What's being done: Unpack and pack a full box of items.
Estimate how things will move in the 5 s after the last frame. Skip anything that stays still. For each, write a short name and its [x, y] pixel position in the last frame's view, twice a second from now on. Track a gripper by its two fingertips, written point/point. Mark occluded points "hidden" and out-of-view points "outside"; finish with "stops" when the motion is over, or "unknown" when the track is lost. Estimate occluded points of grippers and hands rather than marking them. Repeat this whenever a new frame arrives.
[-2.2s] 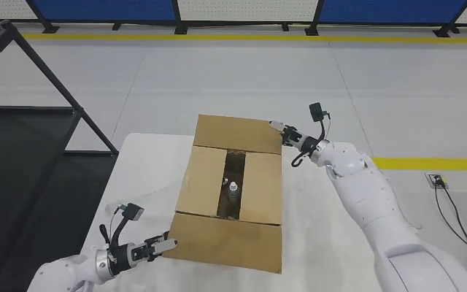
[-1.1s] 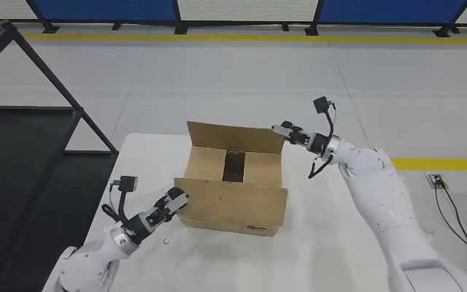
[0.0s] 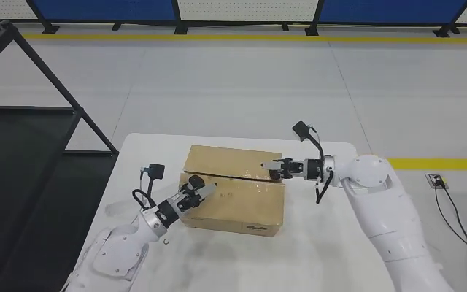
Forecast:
clear tape strip: [144, 199] [144, 199] [144, 199] [144, 199] [144, 199] [144, 199] [144, 199] [144, 199] [145, 198] [148, 190] [150, 181]
robot's left gripper: [200, 179]/[215, 184] [201, 176]/[220, 180] [190, 165]/[202, 166] [157, 160]/[156, 157] [156, 165]/[155, 161] [155, 184]/[153, 181] [159, 192]/[157, 188] [160, 208]/[153, 195] [166, 197]/[154, 178] [157, 186]/[134, 169] [150, 172]/[125, 156]
robot's right gripper: [262, 164]/[271, 169] [260, 163]/[265, 174] [262, 171]/[265, 181] stops

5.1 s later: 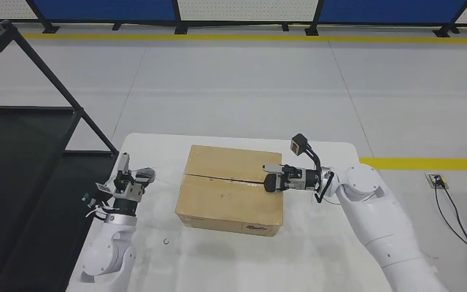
clear tape strip: [151, 180] [153, 172] [155, 172] [156, 181] [158, 180] [159, 176] [161, 172] [161, 168] [160, 163] [161, 159] [165, 157]
robot's left gripper: [149, 170]/[123, 153] [149, 162]/[122, 143] [156, 162]/[134, 139] [165, 185]/[148, 161] [165, 180]/[147, 155] [164, 174]/[144, 150] [173, 176]/[157, 151] [161, 157]/[134, 135] [154, 150]/[123, 132] [151, 143]/[123, 128] [154, 139]/[133, 126]

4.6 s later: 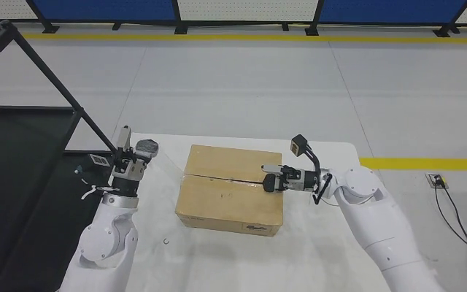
clear tape strip: [161, 158] [166, 157] [180, 157] [190, 157] [198, 155] [206, 155] [212, 155] [215, 155] [216, 155] [225, 159] [231, 164]
robot's left gripper: [151, 142]/[124, 127] [156, 138]/[138, 126] [176, 139]/[174, 128] [191, 139]/[198, 130] [208, 142]/[227, 139] [213, 142]/[233, 136] [222, 146]/[248, 143] [226, 148]/[253, 146] [224, 147]/[251, 147] [237, 153]/[268, 157] [241, 160]/[273, 166]
robot's right gripper: [263, 166]/[265, 183] [266, 164]/[269, 184] [267, 167]/[270, 187] [268, 169]/[271, 188] [274, 168]/[274, 187] [274, 172]/[274, 190] [275, 176]/[274, 192] [276, 178]/[275, 192] [284, 171]/[279, 182] [293, 172]/[284, 183] [295, 173]/[286, 184]

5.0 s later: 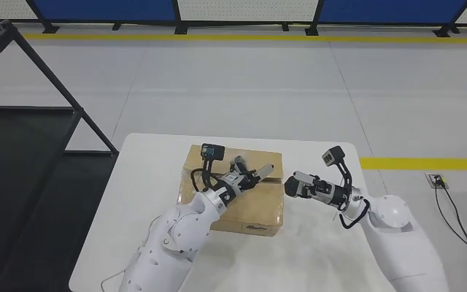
clear tape strip: [231, 164] [231, 166] [216, 159] [216, 157] [216, 147] [215, 137] [226, 131] [246, 130] [265, 129] [266, 128] [262, 128]
robot's left gripper: [241, 160]/[273, 166] [239, 163]/[270, 169] [218, 151]/[242, 154] [207, 137]/[209, 144] [205, 129]/[178, 123] [209, 116]/[177, 104] [213, 108]/[179, 88] [242, 108]/[213, 80] [267, 110]/[245, 80] [267, 110]/[245, 78] [256, 108]/[231, 75]
robot's right gripper: [295, 173]/[286, 184] [293, 173]/[284, 184] [287, 173]/[281, 185] [279, 172]/[272, 185] [282, 167]/[271, 182] [294, 175]/[278, 180] [296, 177]/[280, 177] [272, 201]/[271, 175] [261, 188]/[265, 174] [264, 175]/[267, 168] [272, 167]/[272, 167]

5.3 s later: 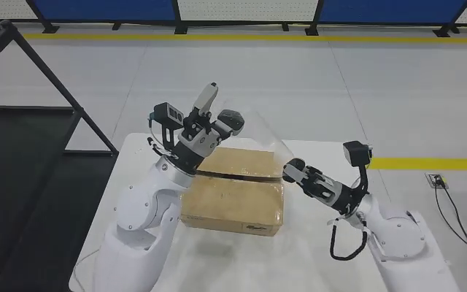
clear tape strip: [259, 128] [254, 141] [249, 153] [245, 167] [248, 185] [237, 174] [237, 157] [236, 136] [239, 121] [240, 118] [241, 116]
robot's left gripper: [238, 115]/[211, 84] [207, 131]/[175, 102] [182, 158]/[153, 131] [157, 174]/[127, 149] [152, 172]/[114, 151] [147, 165]/[102, 155] [174, 181]/[156, 176] [189, 182]/[184, 187] [207, 179]/[214, 193] [229, 180]/[237, 200] [242, 183]/[242, 185]
robot's right gripper: [283, 166]/[283, 166] [282, 167]/[283, 167] [282, 163]/[283, 163] [272, 165]/[272, 165] [258, 161]/[259, 161] [247, 151]/[248, 151] [248, 136]/[248, 136] [255, 113]/[256, 113] [256, 95]/[257, 96] [256, 93]/[256, 93] [265, 86]/[265, 87]

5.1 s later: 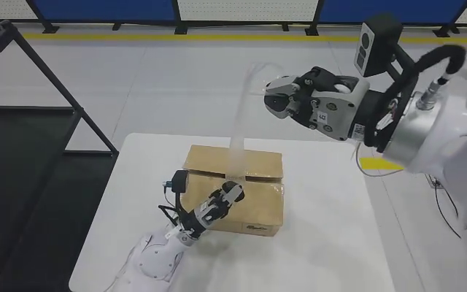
clear tape strip: [242, 115] [237, 126] [232, 141] [233, 155] [231, 167] [226, 177] [224, 181] [220, 179] [217, 175] [218, 174] [219, 172]
robot's left gripper: [241, 183]/[241, 184] [218, 172]/[218, 172] [199, 187]/[199, 187] [199, 187]/[199, 187] [183, 191]/[183, 191] [169, 181]/[169, 181] [169, 176]/[168, 176] [162, 164]/[162, 163] [160, 162]/[160, 161] [163, 161]/[163, 160] [166, 160]/[166, 160]
robot's right gripper: [268, 85]/[268, 85] [280, 96]/[280, 97] [292, 132]/[292, 132] [293, 138]/[294, 138] [290, 165]/[290, 165] [285, 191]/[285, 191] [282, 194]/[282, 194] [272, 198]/[272, 199] [266, 187]/[266, 188] stops

